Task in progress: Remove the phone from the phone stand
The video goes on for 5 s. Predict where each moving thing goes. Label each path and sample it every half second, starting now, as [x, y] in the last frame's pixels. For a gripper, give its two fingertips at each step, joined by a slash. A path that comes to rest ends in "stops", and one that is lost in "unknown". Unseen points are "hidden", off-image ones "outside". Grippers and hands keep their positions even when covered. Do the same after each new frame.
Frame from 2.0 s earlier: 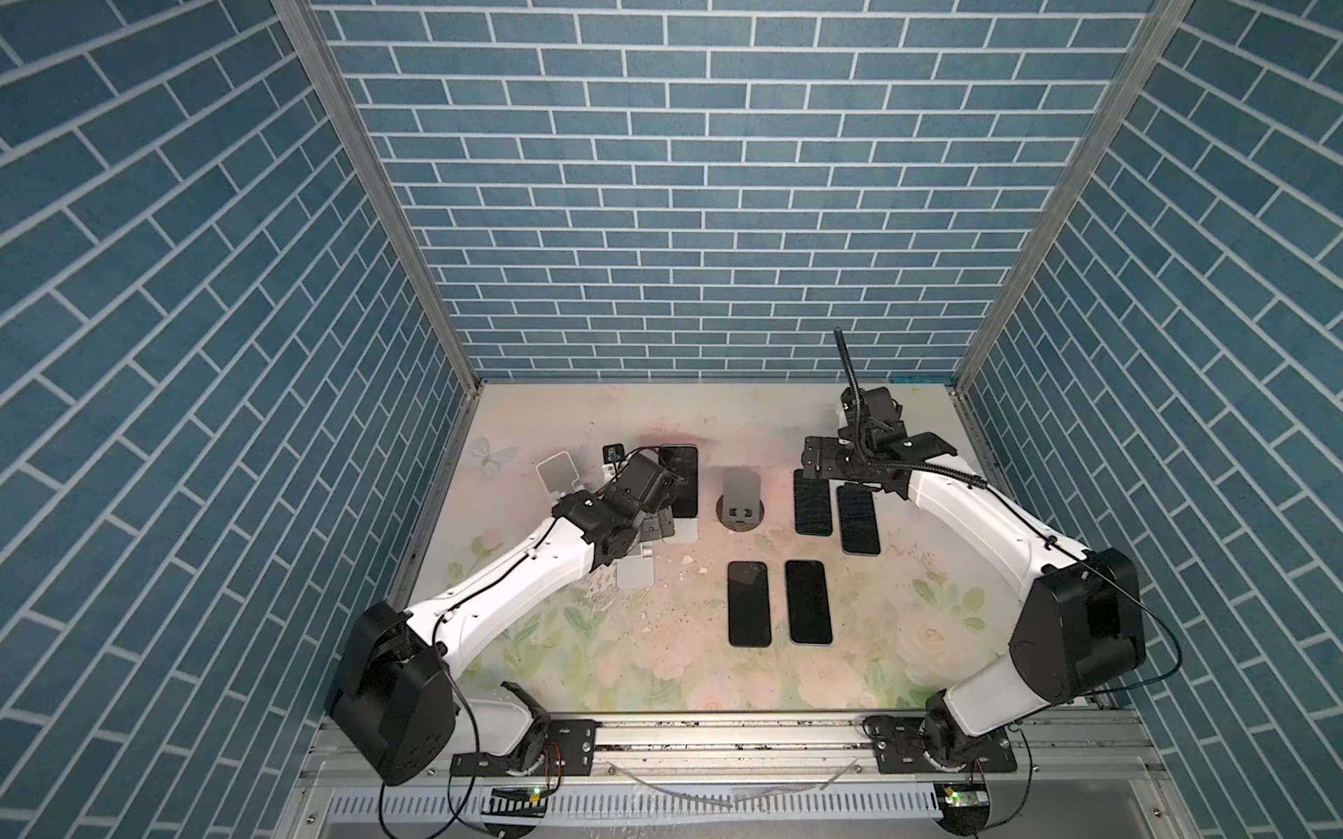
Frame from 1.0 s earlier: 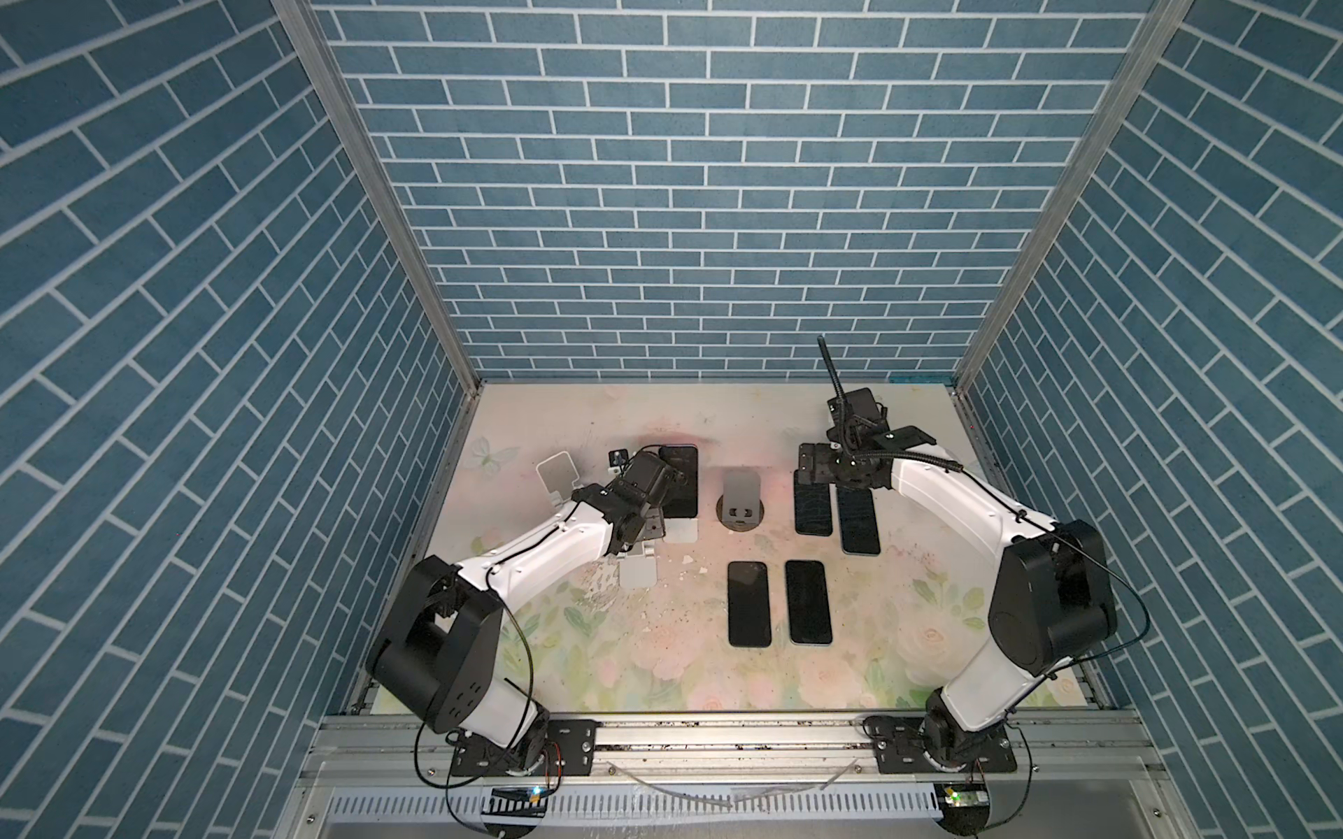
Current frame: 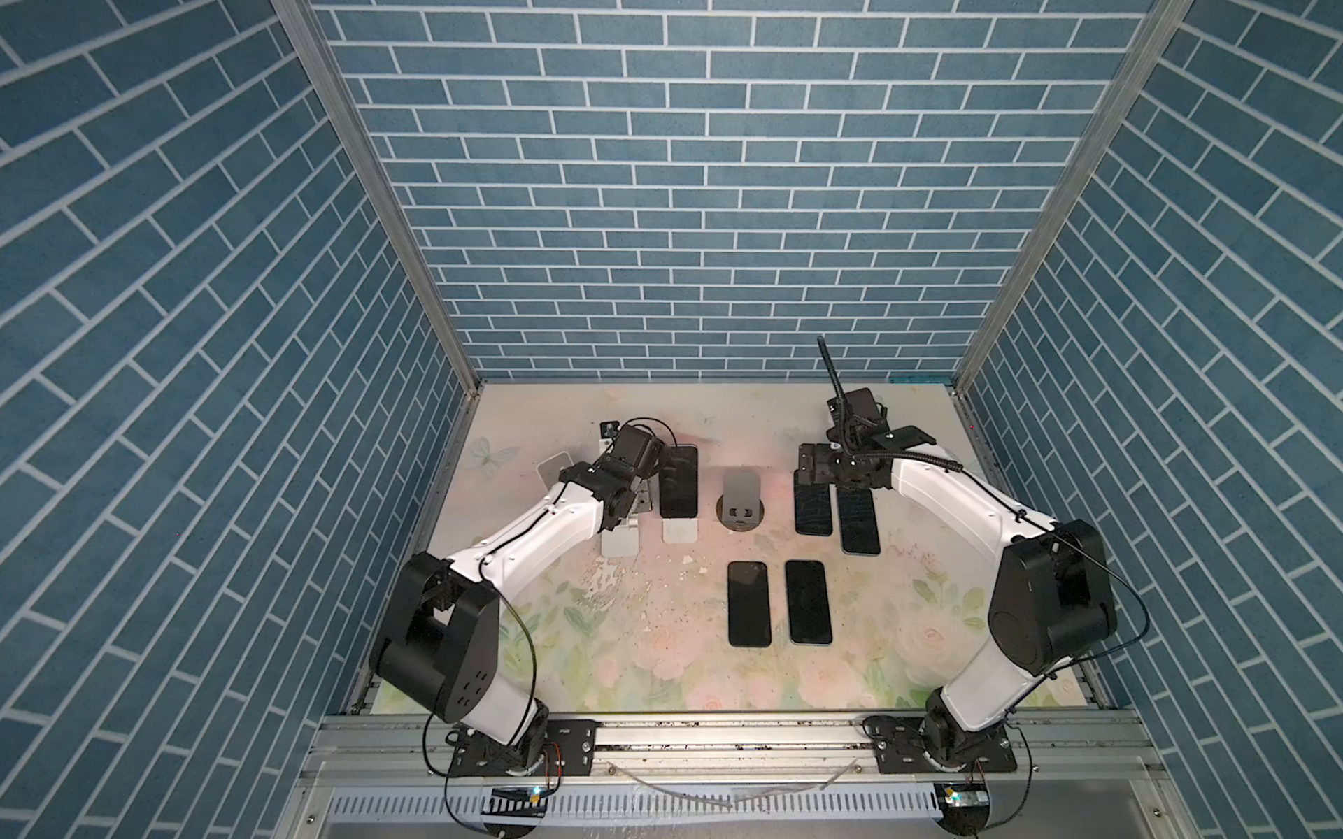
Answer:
robot's left gripper: [599, 494]/[635, 490] [604, 478]/[638, 474] [601, 478]/[643, 472] [595, 461]/[646, 451] [613, 460]/[666, 451] [641, 468]/[695, 465] [653, 464]/[706, 464] [657, 467]/[708, 469] [661, 465]/[703, 469] [663, 465]/[701, 468] [660, 451]/[700, 454]

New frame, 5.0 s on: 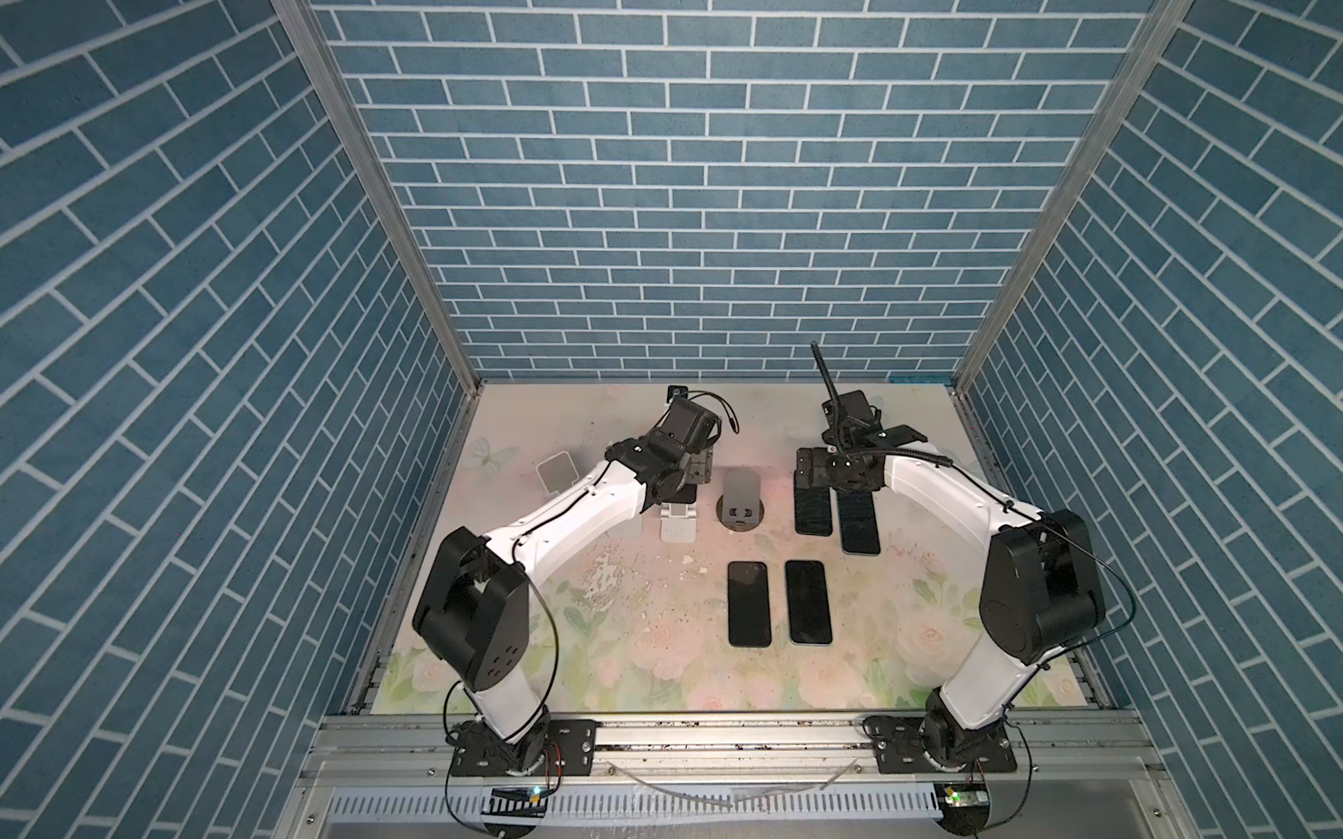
black phone: [678, 468] [680, 485] [682, 529] [687, 566] [689, 586] [692, 600] stops
robot's left gripper: [660, 451]/[700, 454] [662, 467]/[704, 470] [665, 511]/[706, 514] [671, 548]/[711, 548] [669, 567]/[710, 568] [676, 579]/[716, 580] [680, 591]/[719, 593] [677, 590]/[720, 590] [670, 575]/[717, 578] [664, 538]/[717, 547] [627, 493]/[684, 503]
robot's right gripper: [800, 474]/[848, 476] [800, 474]/[848, 476] [798, 467]/[846, 469] [799, 470]/[847, 473] [799, 470]/[846, 473] [797, 469]/[845, 472] [797, 469]/[845, 471] [798, 469]/[845, 471] [799, 469]/[847, 470] [799, 471]/[847, 472] [828, 470]/[879, 471]

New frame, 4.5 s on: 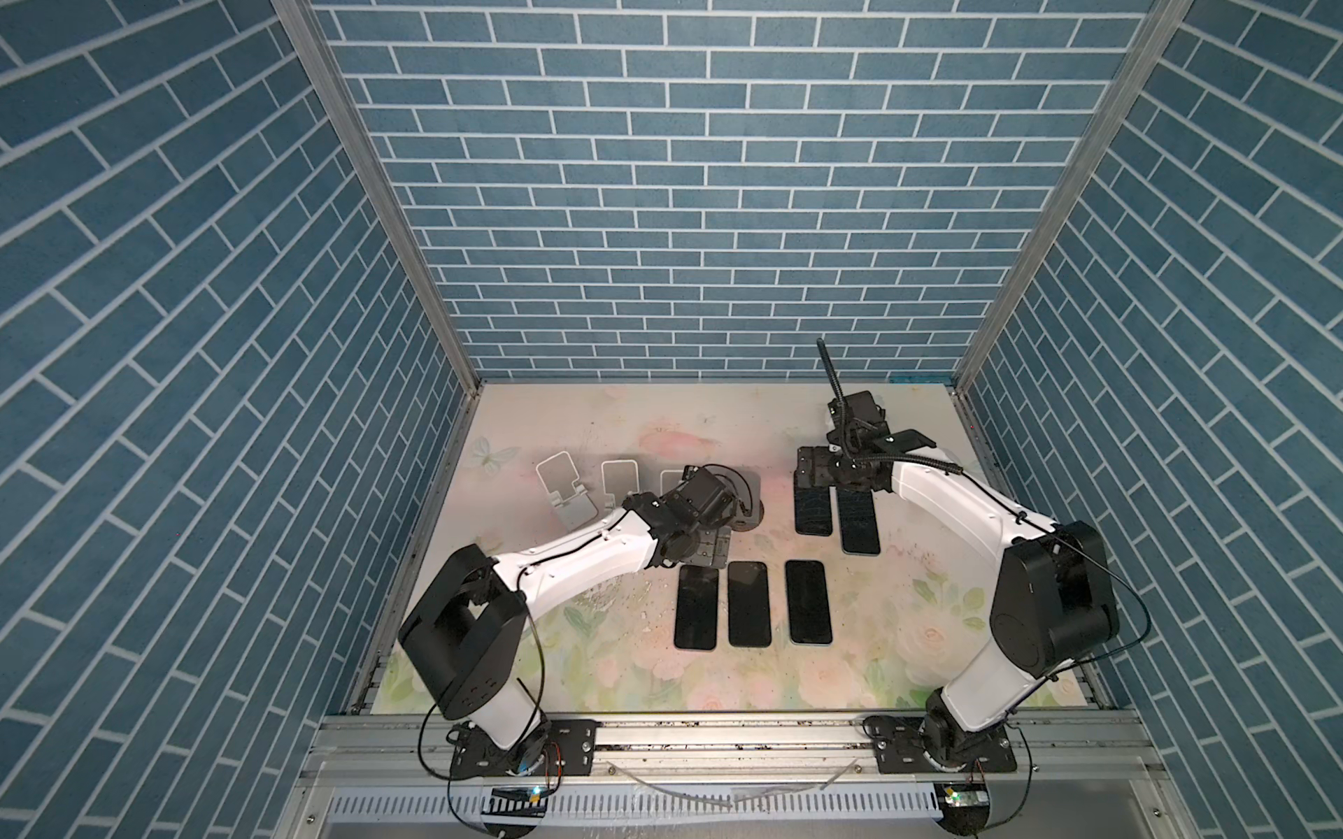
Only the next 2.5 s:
robot's left gripper: [664, 538]/[717, 547] [627, 493]/[684, 503] [525, 499]/[584, 491] [519, 482]/[575, 474] [522, 477]/[576, 477] [521, 484]/[575, 485]
robot's right gripper: [799, 471]/[847, 472] [828, 470]/[879, 471] [901, 487]/[956, 499] stops

